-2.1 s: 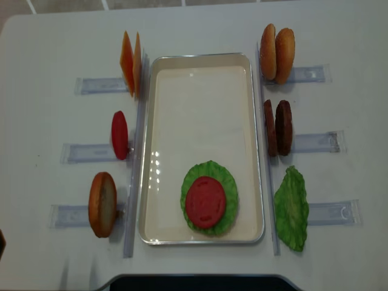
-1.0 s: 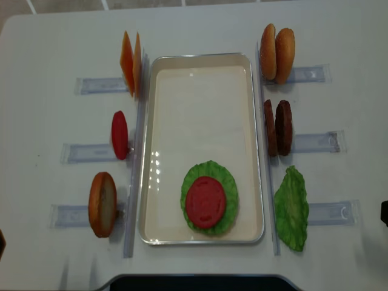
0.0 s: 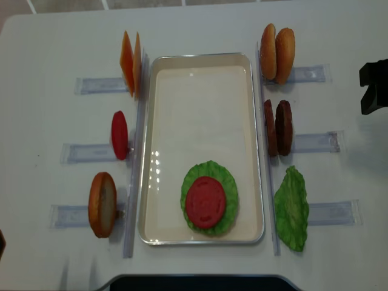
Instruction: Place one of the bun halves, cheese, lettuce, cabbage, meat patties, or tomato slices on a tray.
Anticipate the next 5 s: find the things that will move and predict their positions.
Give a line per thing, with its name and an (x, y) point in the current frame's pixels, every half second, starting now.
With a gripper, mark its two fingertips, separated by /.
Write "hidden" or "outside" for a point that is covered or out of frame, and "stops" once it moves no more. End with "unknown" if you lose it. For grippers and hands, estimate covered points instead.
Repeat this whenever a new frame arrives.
brown meat patty: (270, 128) (270, 128) (270, 128) (270, 128) (270, 128) (270, 128) (270, 128) (270, 128) (271, 128) (271, 127) (270, 116)
black gripper: (364, 113)/(387, 116) (347, 91)/(383, 94) (300, 105)/(336, 107) (265, 118)/(301, 119) (248, 127)/(283, 125) (246, 133)/(280, 130) (250, 131)/(282, 128) (250, 138)/(281, 132) (257, 137)/(277, 134) (265, 132)/(273, 131) (265, 119)/(274, 118)

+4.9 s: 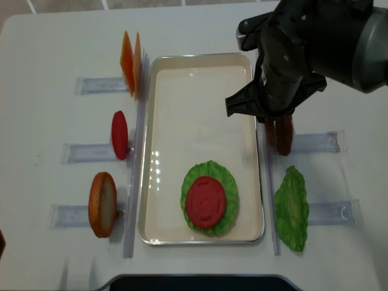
brown meat patty: (270, 118) (269, 104) (251, 138) (221, 174) (211, 179) (212, 185) (202, 188) (205, 190) (203, 193) (205, 194) (212, 198)
black gripper: (265, 122)/(273, 121) (265, 105)/(274, 105) (251, 137)/(260, 142) (225, 172)/(231, 178) (214, 177)/(220, 184) (213, 182)/(220, 188) (204, 185)/(211, 191) (206, 187)/(213, 193) (204, 190)/(212, 196) (204, 189)/(221, 199) (208, 186)/(235, 200)

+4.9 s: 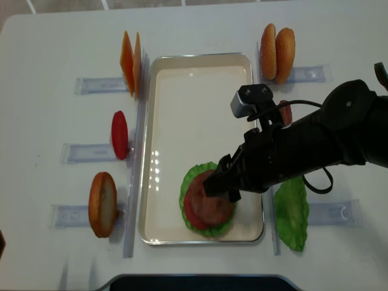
black gripper: (206, 186)/(233, 199) (225, 178)/(254, 195) (274, 149)/(301, 168) (332, 149)/(356, 160) outside outside outside outside outside outside outside

